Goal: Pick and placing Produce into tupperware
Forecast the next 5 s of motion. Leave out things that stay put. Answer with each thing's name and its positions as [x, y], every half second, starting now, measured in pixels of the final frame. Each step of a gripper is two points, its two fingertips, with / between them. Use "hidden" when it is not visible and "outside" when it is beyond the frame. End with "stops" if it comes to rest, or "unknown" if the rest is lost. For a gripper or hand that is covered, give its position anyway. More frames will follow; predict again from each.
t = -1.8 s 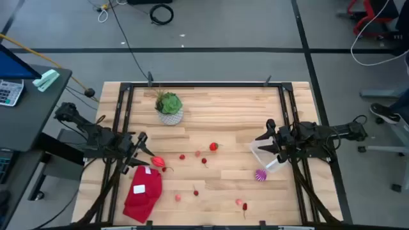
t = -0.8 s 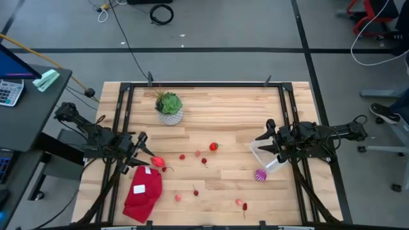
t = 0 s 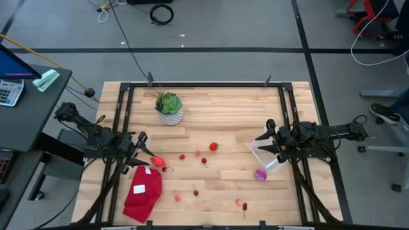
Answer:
robot's left gripper: [155, 156]/[150, 165] [155, 156]/[150, 165] [155, 156]/[150, 165] [155, 156]/[150, 165] [154, 140]/[151, 149] [164, 124]/[166, 133] [169, 122]/[172, 128] [168, 116]/[171, 122] stops
robot's right gripper: [258, 148]/[255, 140] [258, 148]/[255, 140] [258, 148]/[255, 140] [257, 147]/[255, 139] [257, 147]/[255, 139] [259, 144]/[257, 135] [278, 135]/[273, 127] [250, 134]/[247, 126] [216, 130]/[218, 122] [215, 139]/[218, 132] [218, 146]/[221, 139]

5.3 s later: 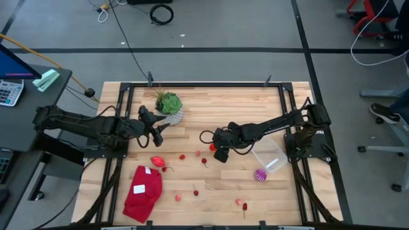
robot's right gripper: [218, 147]/[221, 140] [219, 147]/[223, 140] [219, 146]/[222, 140] [219, 146]/[222, 141] [220, 145]/[220, 145] [224, 139]/[224, 138] [253, 145]/[253, 145] [263, 155]/[263, 155] [267, 152]/[267, 152] [261, 151]/[261, 151] [256, 153]/[257, 152]

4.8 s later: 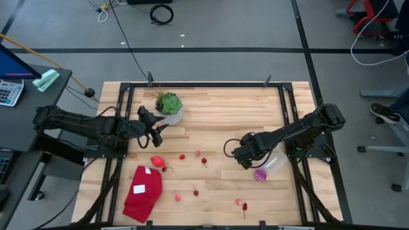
robot's right gripper: [256, 153]/[256, 152] [256, 153]/[260, 150] [251, 171]/[255, 167] [252, 179]/[255, 170] [249, 180]/[251, 170] [256, 184]/[258, 170] [263, 182]/[263, 168] [260, 182]/[262, 169] [258, 181]/[260, 169] [257, 181]/[258, 171] [258, 173]/[259, 162]

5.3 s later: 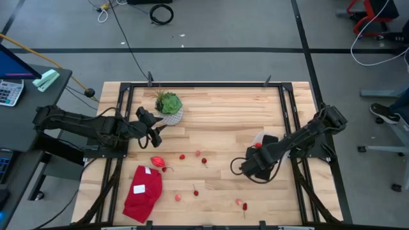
robot's right gripper: [265, 161]/[267, 151] [263, 156]/[266, 146] [261, 155]/[265, 144] [269, 153]/[276, 142] [240, 185]/[248, 177] [247, 212]/[252, 201] [243, 209]/[248, 199] [242, 209]/[248, 201] [243, 208]/[247, 202] [245, 206]/[248, 202] [245, 199]/[245, 199]

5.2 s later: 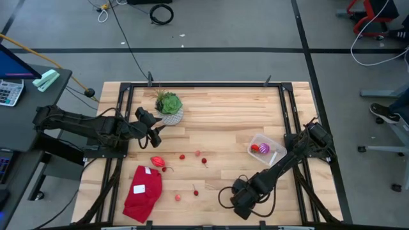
robot's left gripper: [162, 119]/[166, 125] [162, 119]/[166, 125] [162, 119]/[166, 125] [162, 119]/[166, 125] [162, 119]/[166, 125] [162, 119]/[166, 125] [162, 119]/[166, 125] [162, 119]/[166, 125] [167, 127]/[170, 133] [169, 151]/[171, 157] [171, 161]/[171, 168]
robot's right gripper: [248, 205]/[249, 203] [247, 209]/[250, 200] [242, 206]/[244, 198] [241, 201]/[242, 199] [240, 178]/[240, 178] [254, 150]/[255, 150] [260, 144]/[260, 144] [257, 147]/[258, 146] [246, 146]/[250, 142] [228, 137]/[233, 132] [229, 137]/[233, 133]

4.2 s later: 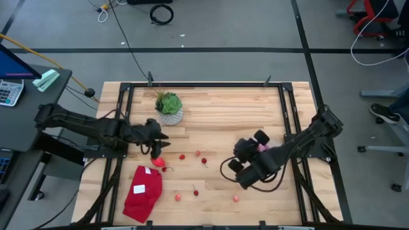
dark red cherry: [164, 169] hidden hidden hidden hidden [210, 150] [230, 141] [253, 151] [258, 154] stops
robot's left gripper: [169, 138]/[171, 144] [168, 157]/[168, 164] [171, 162]/[171, 169] [172, 165]/[172, 170] [186, 172]/[186, 172] [215, 138]/[215, 138] [241, 132]/[241, 132] [262, 138]/[262, 138] [259, 144]/[259, 144] [257, 143]/[257, 146] [239, 137]/[239, 140]
robot's right gripper: [236, 143]/[240, 139] [229, 138]/[233, 133] [229, 138]/[233, 133] [229, 137]/[233, 133] [229, 137]/[233, 133] [240, 149]/[244, 145] [250, 169]/[253, 167] [251, 175]/[253, 174] [256, 181]/[257, 181] [254, 184]/[255, 183] [254, 184]/[255, 183]

